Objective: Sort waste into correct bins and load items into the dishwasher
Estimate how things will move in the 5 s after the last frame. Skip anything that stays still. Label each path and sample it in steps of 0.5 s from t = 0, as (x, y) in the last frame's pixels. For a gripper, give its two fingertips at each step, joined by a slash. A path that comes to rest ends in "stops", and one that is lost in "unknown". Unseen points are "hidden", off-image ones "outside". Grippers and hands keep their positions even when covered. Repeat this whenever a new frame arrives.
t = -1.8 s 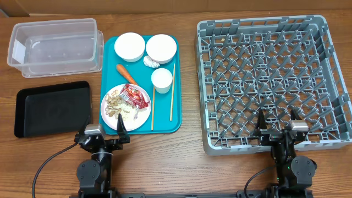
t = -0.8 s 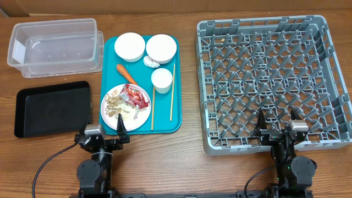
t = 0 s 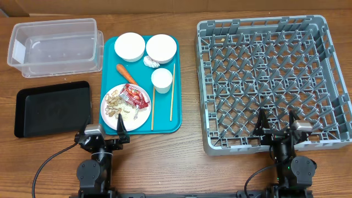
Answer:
red snack wrapper: (134, 97) (134, 97) (134, 97) (134, 97) (134, 97) (134, 97) (135, 98) (134, 89) (102, 61) (78, 56) (74, 56)
robot's left gripper: (91, 118)/(120, 115) (87, 115)/(117, 111) (86, 101)/(117, 96) (98, 97)/(126, 90) (111, 103)/(132, 93) (123, 101)/(137, 94) (128, 94)/(133, 92) (129, 85)/(129, 85) (86, 42)/(86, 42) (50, 35)/(63, 27) (83, 43)/(95, 37)
robot's right gripper: (262, 110)/(290, 111) (265, 108)/(293, 110) (263, 96)/(293, 102) (261, 98)/(290, 105) (262, 98)/(291, 105) (262, 98)/(291, 105) (262, 98)/(291, 105) (262, 99)/(291, 105) (262, 101)/(291, 108) stops

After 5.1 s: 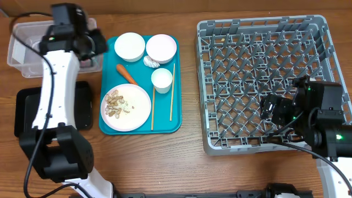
white cup: (162, 80) (162, 80) (164, 75) (193, 66) (213, 70) (223, 74) (229, 97) (229, 122) (224, 124) stops
robot's left gripper: (97, 50)/(109, 45) (141, 66)/(152, 64) (153, 75)/(153, 75) (183, 62)/(183, 62) (204, 68)/(204, 68) (213, 73)/(213, 73) (214, 73)/(215, 71) (212, 73)/(214, 71) (202, 79)/(207, 76) (155, 78)/(167, 76) (131, 59)/(148, 55)
robot's right gripper: (262, 103)/(291, 109) (262, 103)/(291, 110) (262, 103)/(291, 110) (247, 84)/(273, 80) (227, 92)/(239, 75) (227, 93)/(235, 74) (228, 90)/(235, 77) (229, 90)/(234, 78) (230, 91)/(240, 82) (253, 100)/(275, 102) (259, 101)/(284, 105)

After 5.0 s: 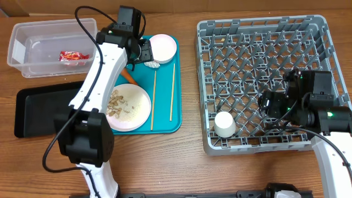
red snack wrapper: (74, 56) (74, 56) (74, 56) (74, 56) (74, 56) (74, 56) hidden hidden (67, 55) stops
crumpled white napkin: (151, 62) hidden hidden hidden hidden hidden hidden (81, 62) (77, 63) (74, 64) (74, 64)
robot's left gripper: (131, 59)/(148, 55) (145, 70)/(160, 67) (144, 67)/(158, 64) (146, 67)/(159, 66) (152, 67)/(152, 67) (148, 70)/(148, 70) (117, 44)/(117, 44) (75, 50)/(80, 47) (98, 45)/(107, 40) (154, 41)/(163, 39) (169, 50)/(178, 50)

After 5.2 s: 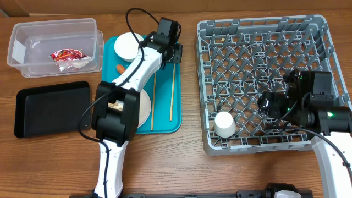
pale pink bowl: hidden hidden (166, 47) (203, 42) (264, 33) (268, 40) (258, 53) (254, 54) stops
robot's left gripper: (168, 53)/(176, 54) (170, 55)/(170, 55) (172, 53)/(172, 53) (209, 26)/(209, 26) (272, 27)/(272, 27) (278, 48)/(278, 48) (248, 49)/(251, 46) (232, 54)/(248, 45) (161, 44)/(187, 40) (129, 43)/(153, 38) (138, 53)/(146, 51)
robot's right gripper: (259, 102)/(285, 106) (259, 102)/(285, 106) (259, 102)/(285, 106) (272, 103)/(299, 111) (291, 105)/(319, 119) (291, 105)/(319, 119) (291, 105)/(319, 119) (291, 105)/(319, 119) (290, 104)/(320, 119) (289, 104)/(318, 119) (288, 105)/(316, 120)

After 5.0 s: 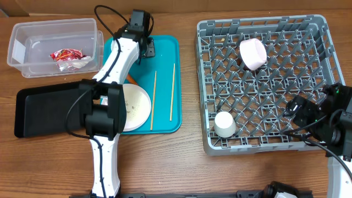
white bowl: (126, 50) (133, 59) (150, 75) (160, 86) (165, 93) (165, 93) (165, 93) (165, 93) (164, 93) (185, 82) (219, 63)
robot's left gripper: (138, 53)/(146, 51) (146, 53)/(146, 53) (165, 73)/(165, 73) (174, 83)/(175, 83) (169, 86)/(182, 86) (131, 71)/(147, 67) (70, 85)/(89, 71) stops
robot's right gripper: (288, 105)/(316, 120) (288, 105)/(316, 120) (288, 105)/(316, 120) (287, 106)/(316, 121) (286, 107)/(315, 122) (275, 105)/(303, 116) (208, 91)/(234, 86) (175, 95)/(193, 91) (177, 95)/(188, 93) (182, 93)/(182, 93) (193, 74)/(194, 74)

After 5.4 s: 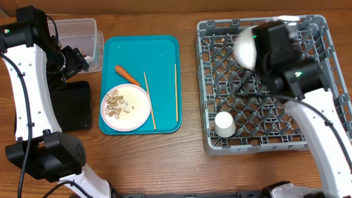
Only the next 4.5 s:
white bowl: (247, 48) (314, 53) (332, 61) hidden hidden hidden hidden hidden (301, 73) (301, 73)
robot's left gripper: (68, 85)/(87, 71) (67, 84)/(87, 70) (67, 84)/(87, 69) (67, 83)/(87, 69) (67, 83)/(87, 69) (67, 83)/(87, 69) (90, 80)/(112, 70) (103, 83)/(127, 75) (83, 85)/(108, 75) (67, 87)/(91, 75)
robot's right gripper: (284, 51)/(284, 51) outside (334, 70)/(334, 70) (308, 72)/(308, 72) (294, 81)/(309, 82) (287, 65)/(320, 78) (254, 74)/(285, 80) (237, 79)/(266, 81) (182, 93)/(203, 88) (166, 96)/(181, 93)

